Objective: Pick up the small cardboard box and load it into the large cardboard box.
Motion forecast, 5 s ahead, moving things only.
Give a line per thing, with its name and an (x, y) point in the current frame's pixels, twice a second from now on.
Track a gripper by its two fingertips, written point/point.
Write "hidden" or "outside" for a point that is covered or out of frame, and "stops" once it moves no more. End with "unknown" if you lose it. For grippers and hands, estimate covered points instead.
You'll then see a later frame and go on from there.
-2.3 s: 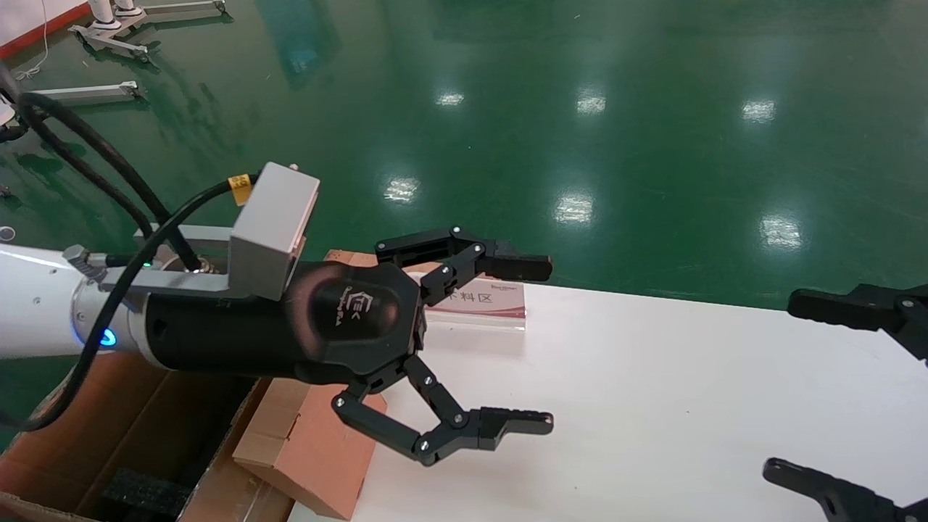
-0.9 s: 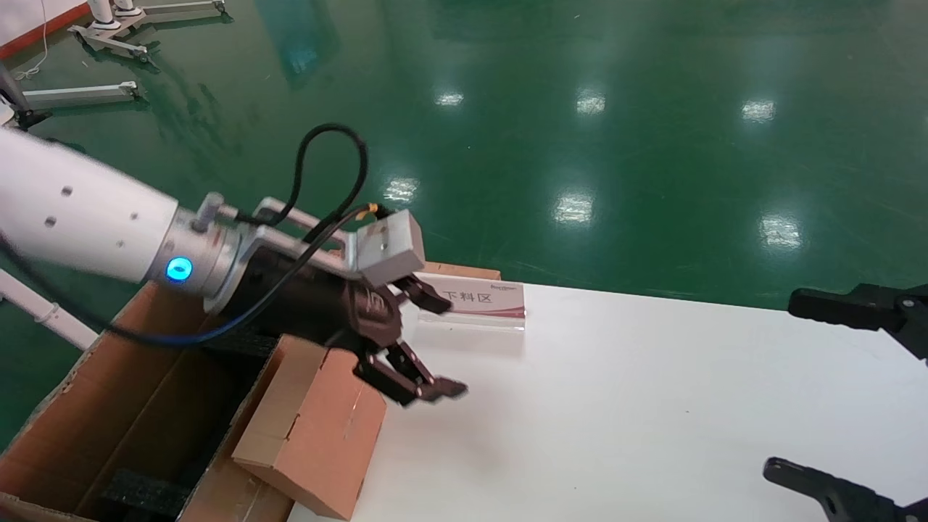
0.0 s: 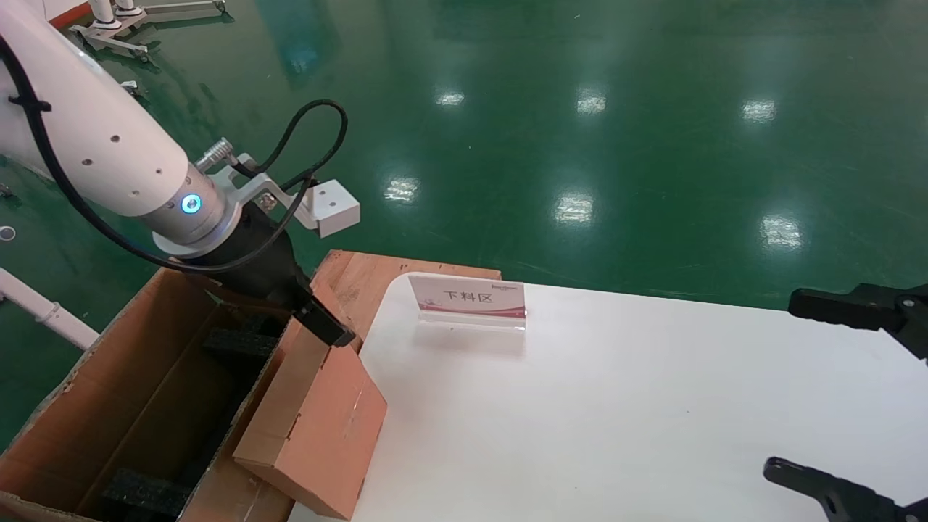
small cardboard box: (313, 426) (313, 426) (313, 426) (313, 426) (313, 426) (313, 426) (310, 413) (327, 353) (257, 238) (140, 223) (95, 343)
robot's left gripper: (361, 343)/(332, 295) (345, 371)/(312, 325) (339, 402)/(305, 356) (336, 419)/(303, 373) (336, 419)/(304, 374) (335, 415)/(308, 378) (330, 406)/(317, 388) (348, 362)/(342, 355) (294, 209)/(288, 205) (156, 228)/(150, 223) (118, 347)/(112, 343)
robot's right gripper: (887, 493)/(900, 333) (887, 493)/(900, 333) (887, 493)/(900, 333) (887, 493)/(900, 333) (885, 489)/(898, 334) (868, 465)/(880, 345) (852, 425)/(859, 368) (849, 401)/(851, 387) (849, 398)/(850, 390) (849, 398)/(850, 390) (850, 413)/(854, 377)

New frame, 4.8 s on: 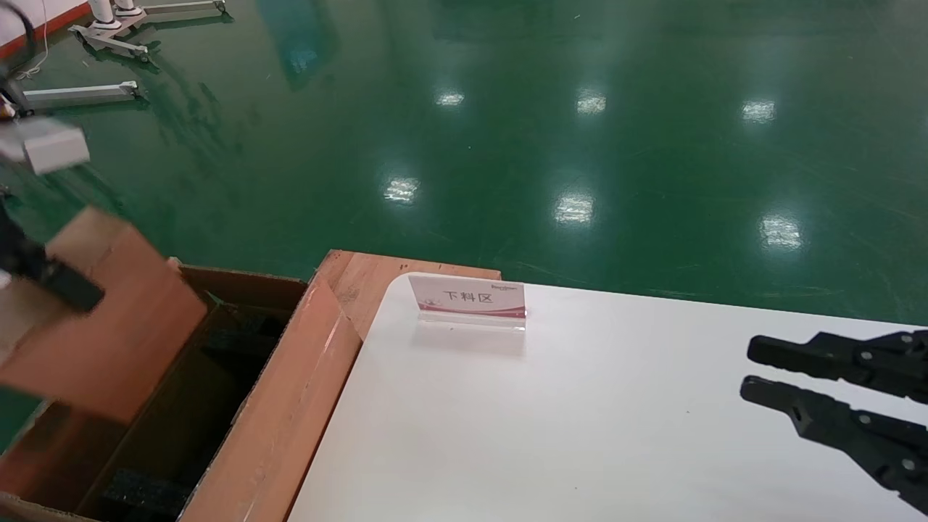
small cardboard box: (90, 319) (102, 380) (119, 389) (126, 386) (126, 374) (126, 362) (122, 365) (115, 378) (109, 391) (121, 399) (137, 406)
robot's left gripper: (124, 309)/(118, 305) (124, 371)/(118, 368) (150, 382)/(145, 379) (152, 382)/(147, 379) (142, 374)/(137, 371) (143, 362)/(138, 359) (149, 349)/(145, 347) (131, 365)/(127, 363) (119, 384)/(115, 382) (119, 388)/(111, 384) (124, 390)/(103, 379)
robot's right gripper: (849, 405)/(852, 384) (854, 433)/(862, 363) (873, 473)/(886, 341) (887, 491)/(899, 333) stops

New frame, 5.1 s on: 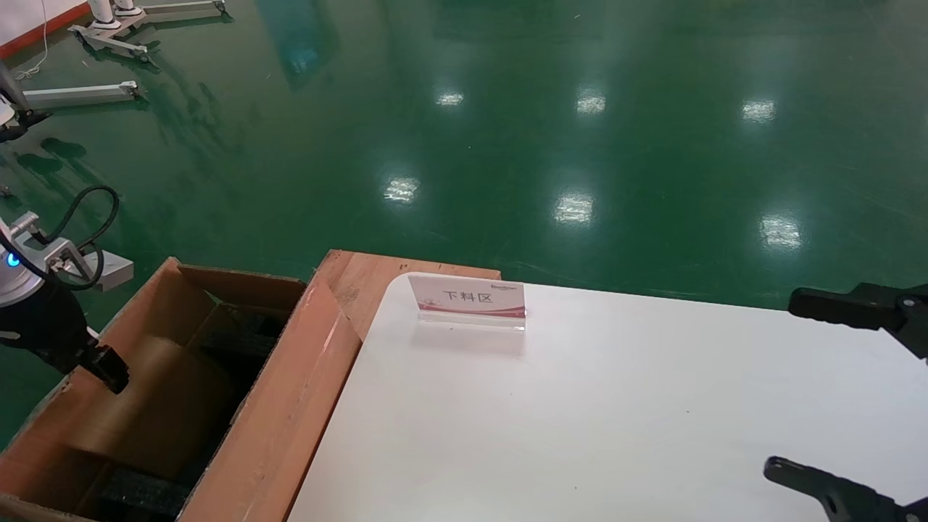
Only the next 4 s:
small cardboard box: (141, 407) (161, 416) (182, 424) (199, 431) stops
robot's left gripper: (126, 390)/(101, 378) (168, 358)/(129, 336) (256, 294)/(225, 263) (347, 341)/(327, 305) (470, 410)/(461, 358) (554, 448)/(554, 368) (574, 450)/(581, 332) (547, 441)/(554, 296) (549, 442)/(556, 299)

